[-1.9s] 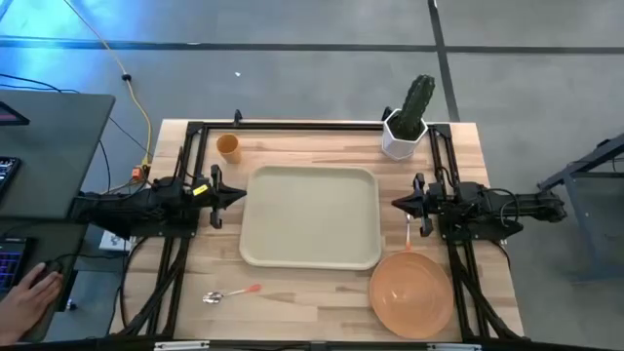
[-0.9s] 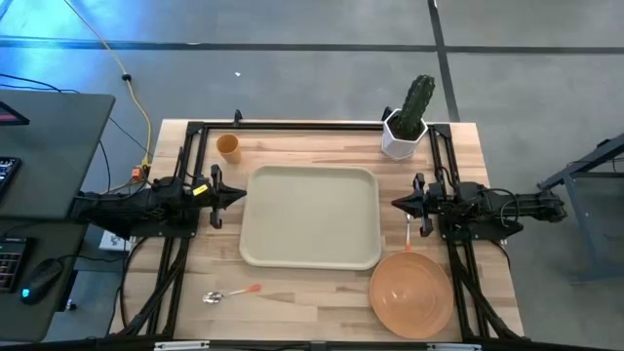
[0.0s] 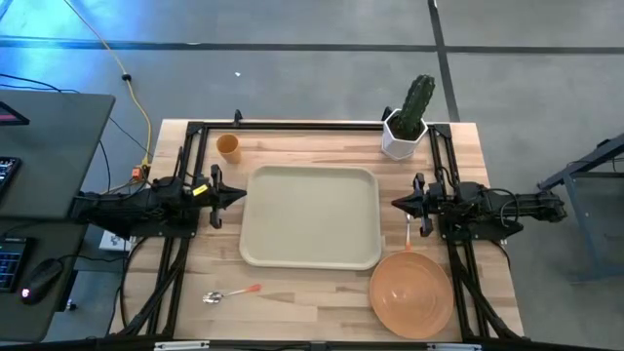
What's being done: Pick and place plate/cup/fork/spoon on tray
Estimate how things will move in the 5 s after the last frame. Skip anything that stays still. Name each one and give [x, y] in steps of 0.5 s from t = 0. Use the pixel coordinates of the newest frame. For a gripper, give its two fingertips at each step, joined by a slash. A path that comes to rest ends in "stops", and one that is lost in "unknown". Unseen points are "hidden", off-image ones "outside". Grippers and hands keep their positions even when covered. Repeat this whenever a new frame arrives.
robot's left gripper: [247, 193]/[247, 193] [240, 178]/[240, 178] [255, 190]/[255, 191] [295, 202]/[295, 202] [344, 219]/[346, 222] [378, 234]/[380, 241] [365, 266]/[369, 273] [366, 277]/[371, 284] [369, 281]/[374, 287] [370, 275]/[375, 279] [365, 279]/[370, 282]
robot's right gripper: [392, 203]/[392, 203] [392, 200]/[392, 200] [396, 180]/[396, 180] [392, 184]/[392, 184] [386, 197]/[386, 197] [393, 201]/[395, 199] [393, 226]/[397, 224] [400, 261]/[403, 259] [413, 268]/[416, 265] stops

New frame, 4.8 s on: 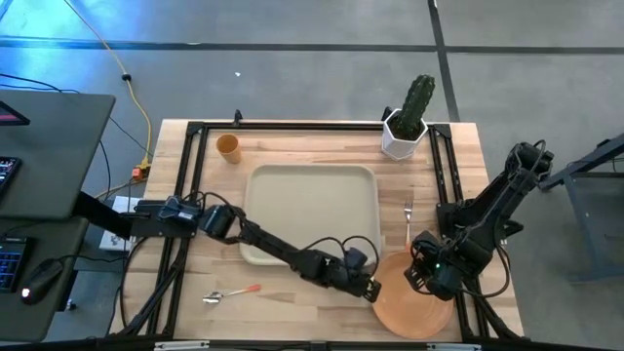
orange plate: [411, 294] [394, 288] [376, 282] [359, 276] [345, 248] [331, 220] [322, 203] [320, 205] [317, 206] [316, 210] [316, 214]
robot's left gripper: [370, 278]/[375, 282] [370, 285]/[372, 287] [365, 277]/[365, 277] [342, 228]/[342, 228] [324, 180]/[324, 180] [307, 172]/[307, 172] [288, 176]/[290, 178] [288, 149]/[294, 155] [269, 130]/[275, 137] [253, 124]/[259, 130] [243, 113]/[250, 118]
robot's right gripper: [413, 269]/[417, 267] [411, 268]/[414, 265] [409, 266]/[413, 264] [390, 249]/[393, 246] [398, 203]/[400, 200] [378, 198]/[379, 195] [380, 193]/[383, 191] [366, 193]/[373, 190] [360, 191]/[367, 190] [355, 205]/[362, 204] [359, 184]/[366, 182]

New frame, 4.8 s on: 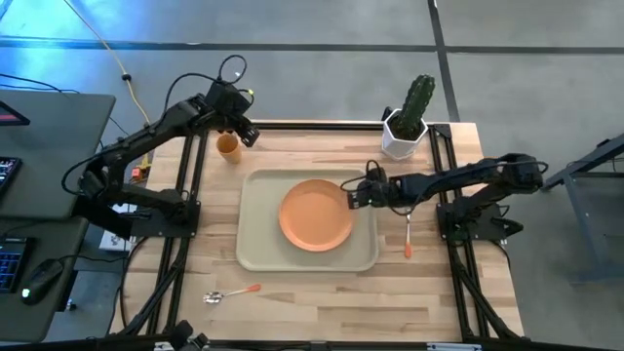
small orange cup: [229, 148] [229, 148] [229, 148] [229, 148] [230, 148] [230, 148] [231, 147] [240, 148] [252, 154] [263, 173] [264, 176]
robot's left gripper: [246, 120]/[253, 126] [229, 113]/[238, 117] [218, 127]/[227, 130] [218, 132]/[226, 134] [217, 139]/[226, 141] [221, 144]/[229, 146] [221, 141]/[224, 142] [223, 135]/[223, 135] [247, 151]/[248, 151] [256, 168]/[256, 168] [256, 171]/[256, 171]
robot's right gripper: [356, 195]/[363, 194] [358, 177]/[364, 175] [364, 179]/[370, 176] [365, 183]/[371, 180] [367, 179]/[373, 176] [369, 176]/[375, 173] [370, 172]/[376, 170] [367, 179]/[373, 177] [366, 179]/[373, 177] [368, 191]/[374, 189] [369, 199]/[375, 197]

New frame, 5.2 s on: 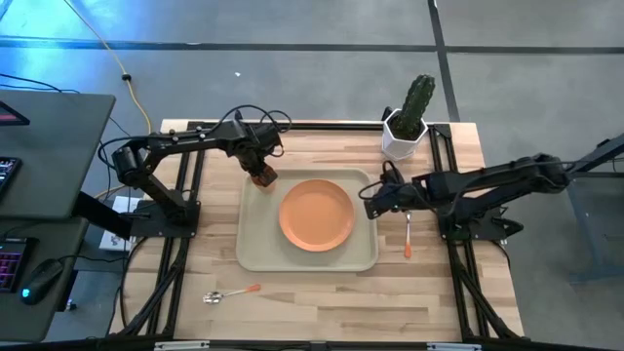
fork with orange handle: [408, 229] [408, 229] [408, 229] [408, 229] [408, 229] [408, 229] [408, 229] [408, 228] [400, 216] [380, 192] [359, 168]
robot's left gripper: [257, 171]/[257, 171] [260, 171]/[260, 171] [263, 169]/[263, 170] [266, 171]/[266, 171] [261, 168]/[266, 172] [258, 160]/[266, 168] [279, 146]/[287, 155] [308, 151]/[315, 161] [314, 171]/[319, 180] [340, 172]/[343, 181] [350, 167]/[354, 176]
robot's right gripper: [369, 202]/[375, 199] [370, 194]/[377, 192] [369, 194]/[375, 192] [383, 198]/[390, 196] [387, 208]/[395, 207] [412, 225]/[420, 223] [404, 221]/[412, 220] [404, 223]/[409, 222] [395, 203]/[396, 203] [370, 168]/[370, 168] [360, 160]/[360, 160]

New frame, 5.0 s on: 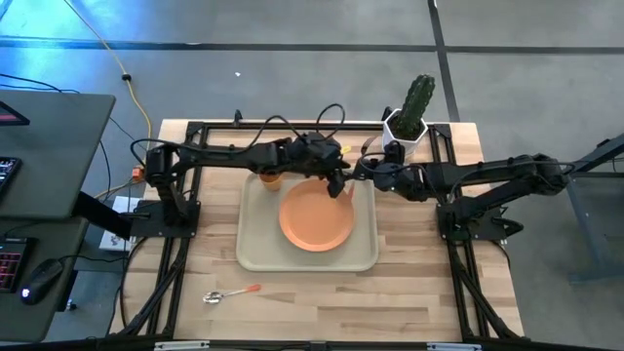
fork with orange handle: [359, 168] [357, 167] [354, 167] [340, 175] [306, 197] [273, 219] [258, 227] stops
robot's left gripper: [350, 167]/[354, 176] [353, 165]/[357, 170] [357, 168]/[357, 168] [340, 167]/[340, 167] [295, 195]/[295, 195] [264, 220]/[264, 220] [260, 220]/[260, 220] [255, 225]/[257, 225] [251, 224]/[256, 228] [230, 249]/[230, 255] [206, 276]/[206, 281]
robot's right gripper: [360, 160]/[360, 160] [358, 161]/[358, 161] [355, 161]/[355, 161] [362, 156]/[366, 156] [375, 159]/[382, 158] [370, 176]/[378, 174] [377, 193]/[384, 190] [375, 196]/[382, 194] [324, 223]/[330, 219] [279, 252]/[285, 246] [247, 290]/[248, 279]

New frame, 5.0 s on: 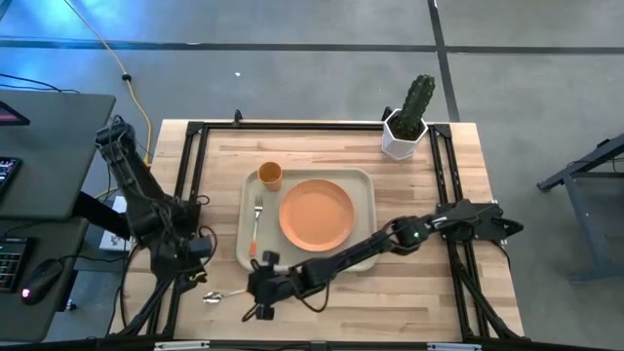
spoon with orange handle: [231, 293] [231, 293] [225, 302] [226, 306] [224, 307] [223, 308] [222, 312] [224, 313] [238, 287] [239, 278] [229, 290]
robot's left gripper: [206, 276]/[206, 281] [200, 281]/[201, 286] [204, 288]/[204, 293] [204, 301]/[204, 312] [197, 313]/[201, 323] [202, 318]/[206, 326] [197, 320]/[201, 328] [203, 319]/[203, 320] [208, 315]/[208, 315] [198, 298]/[198, 300] [196, 286]/[199, 292]
robot's right gripper: [247, 290]/[248, 279] [258, 293]/[259, 284] [260, 290]/[260, 290] [258, 284]/[259, 283] [259, 272]/[259, 271] [259, 274]/[259, 273] [259, 274]/[259, 273] [262, 269]/[262, 268] [253, 263]/[255, 258] [248, 227]/[253, 222] [259, 222]/[265, 218]

